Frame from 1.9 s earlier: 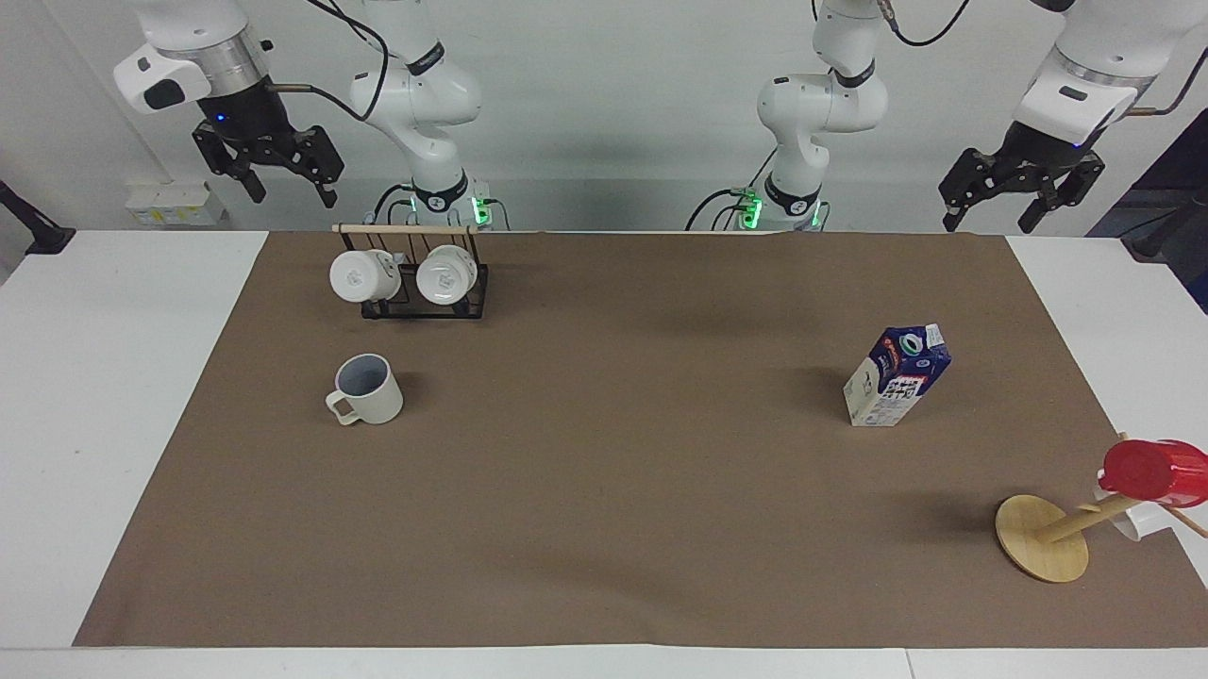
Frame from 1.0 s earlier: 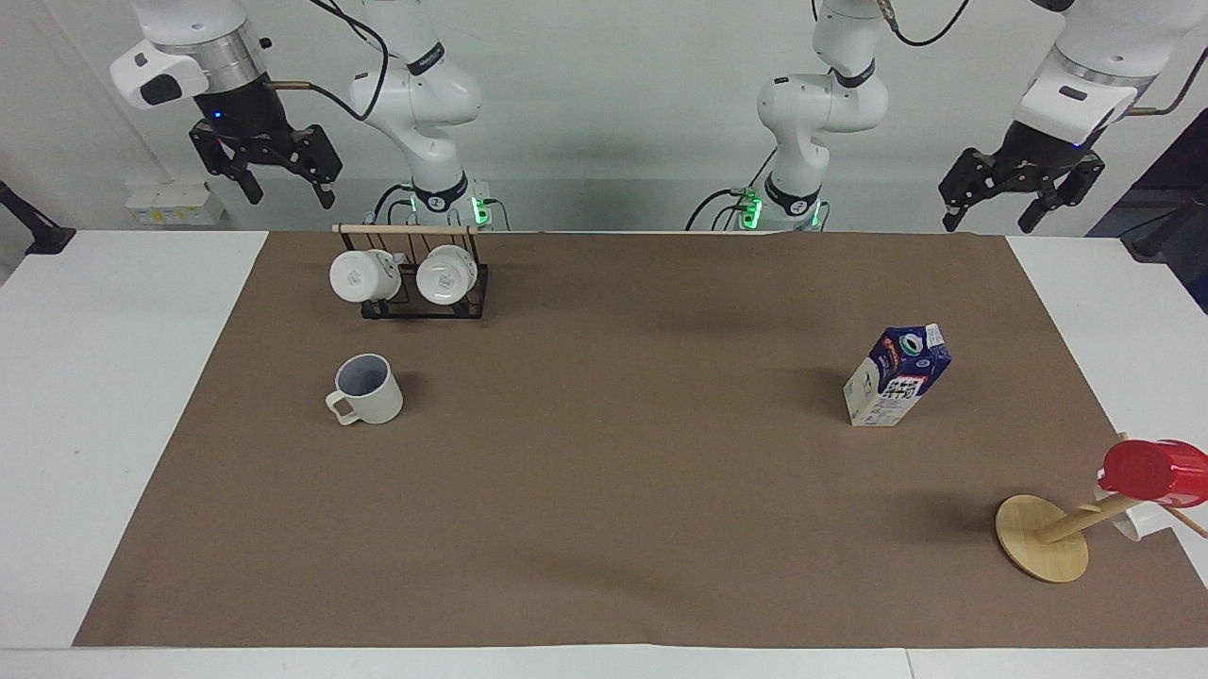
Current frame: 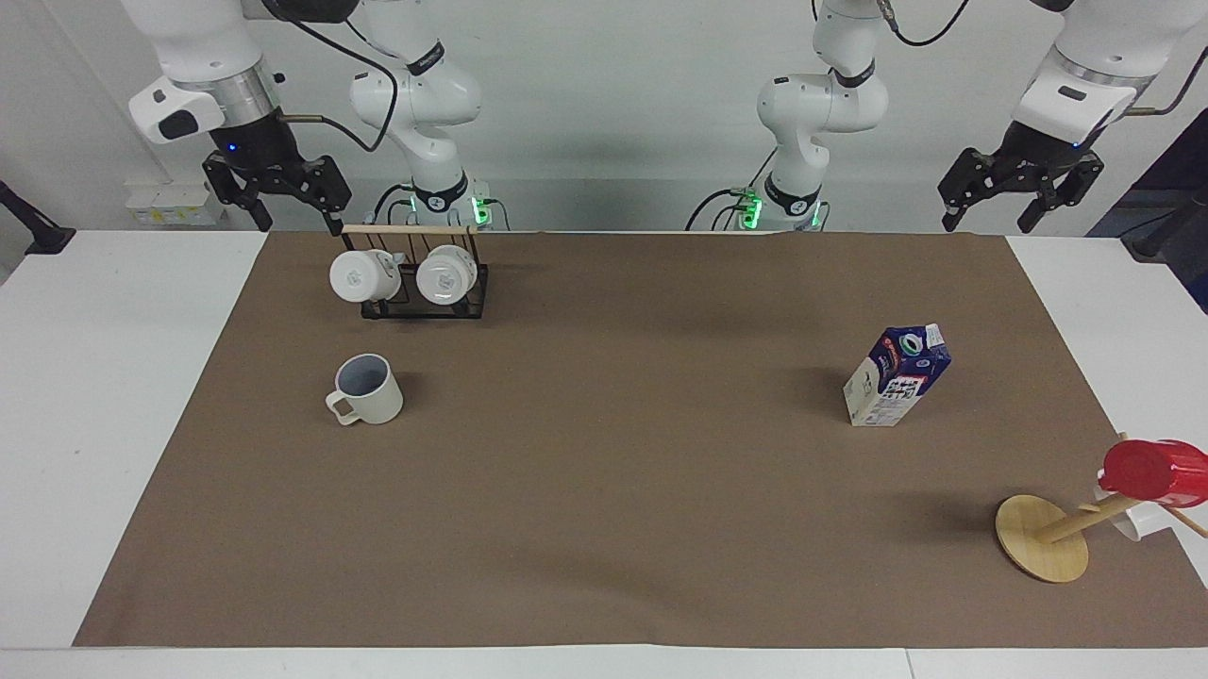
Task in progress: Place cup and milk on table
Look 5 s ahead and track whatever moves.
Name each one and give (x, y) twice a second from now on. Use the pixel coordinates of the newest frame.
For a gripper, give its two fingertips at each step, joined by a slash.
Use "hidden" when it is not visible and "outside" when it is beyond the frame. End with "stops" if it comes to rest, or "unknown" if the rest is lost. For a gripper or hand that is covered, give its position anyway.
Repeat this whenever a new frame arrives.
white mug with dark interior: (366, 389) (366, 389) (366, 389) (366, 389) (366, 389) (366, 389) (366, 390) (363, 392) (380, 368) (449, 353) (525, 349)
robot's right gripper: (267, 225)/(334, 229) (304, 285)/(366, 290) (342, 348)/(398, 352) (357, 370)/(410, 373) (363, 386)/(415, 390) (368, 390)/(413, 393) (390, 395)/(394, 396) (387, 396)/(390, 396) (404, 369)/(406, 370) (473, 358)/(475, 359) (550, 353)/(552, 354)

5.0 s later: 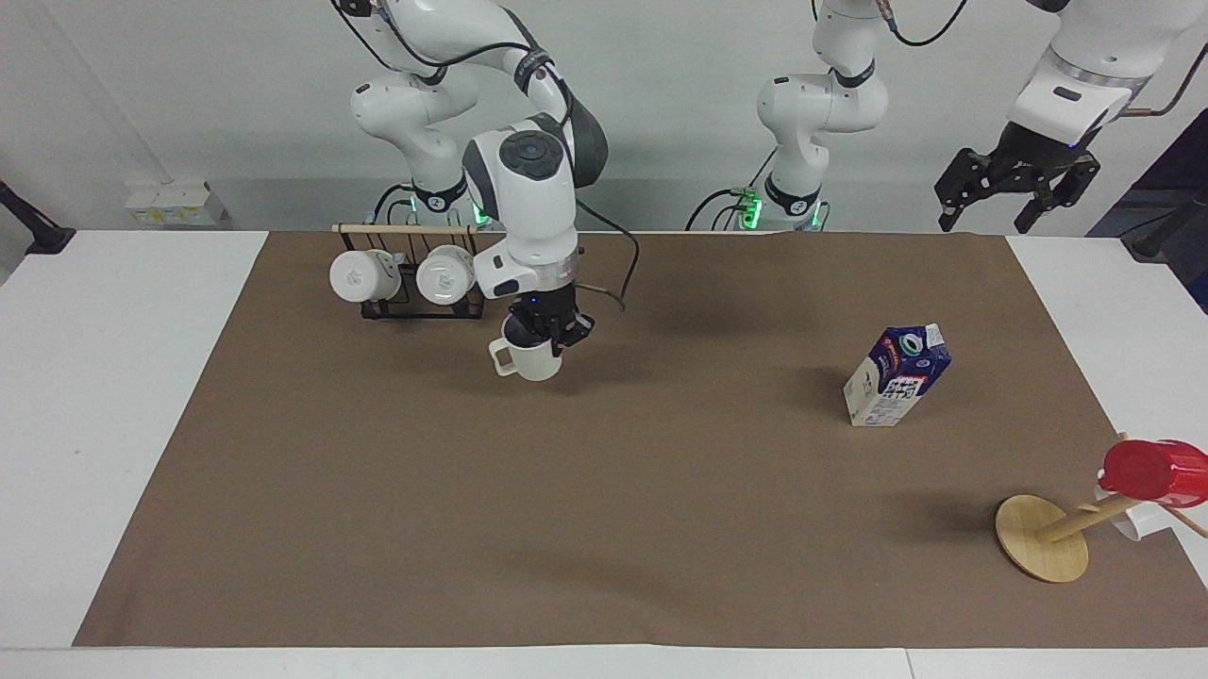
white mug with dark interior: (528, 349) (570, 358) (588, 369) (592, 374) stops
blue and white milk carton: (897, 375) (897, 375) (897, 375) (897, 375) (897, 375) (897, 375) (897, 375) (897, 375) (897, 374) (874, 369) (772, 358)
robot's left gripper: (949, 226)/(1020, 227) (949, 226)/(1020, 227) (948, 226)/(1019, 227) (942, 243)/(1012, 244) (931, 276)/(998, 276) (919, 317)/(982, 317) (904, 355)/(964, 355) (892, 356)/(951, 356) (892, 357)/(935, 358) (884, 345)/(922, 347) (756, 325)/(794, 328)
robot's right gripper: (552, 353)/(555, 354) (598, 364)/(601, 365) (614, 374)/(616, 375) (616, 381)/(618, 382) (608, 381)/(625, 386) (587, 360)/(639, 374) (543, 329)/(599, 340) (439, 313)/(500, 322) (357, 269)/(420, 276) (288, 261)/(350, 268) (260, 229)/(324, 235)

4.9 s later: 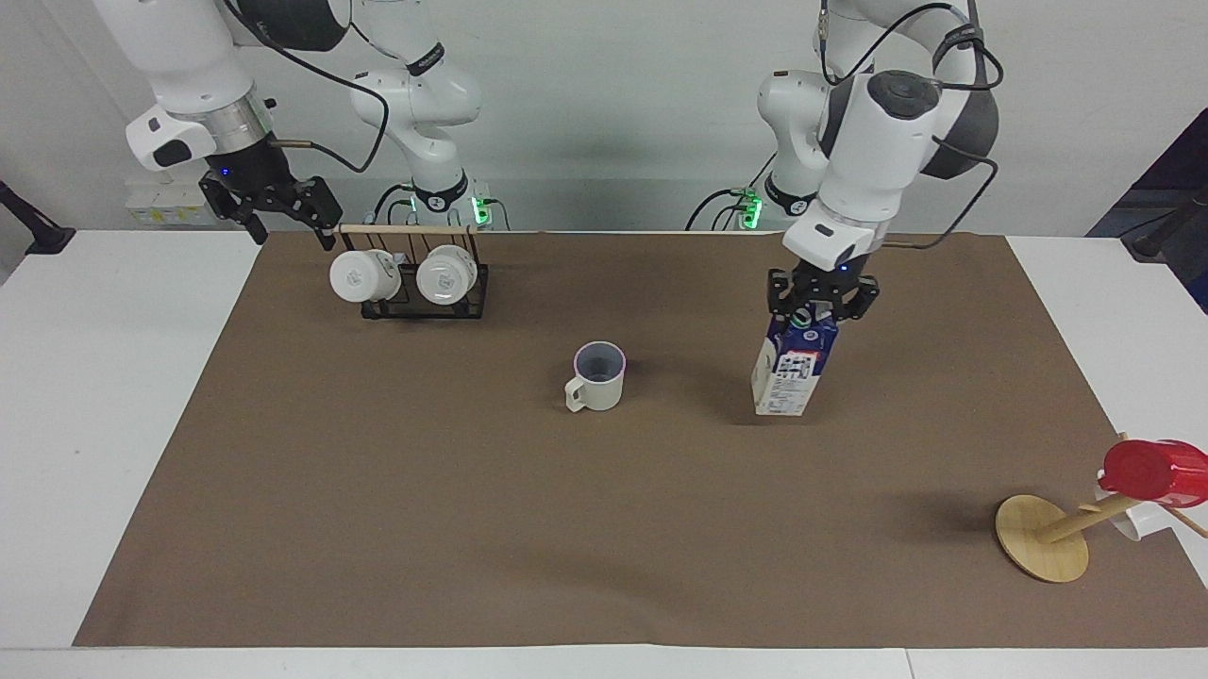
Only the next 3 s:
blue and white milk carton: (795, 360) (700, 349) (670, 362) (661, 366) stops
robot's left gripper: (787, 332)/(825, 335) (684, 321)/(721, 324) (656, 341)/(695, 344) (649, 336)/(706, 340) (718, 291)/(778, 293) (825, 288)/(889, 292) (940, 229)/(1011, 232)
robot's right gripper: (264, 241)/(327, 247) (258, 203)/(324, 207) stops

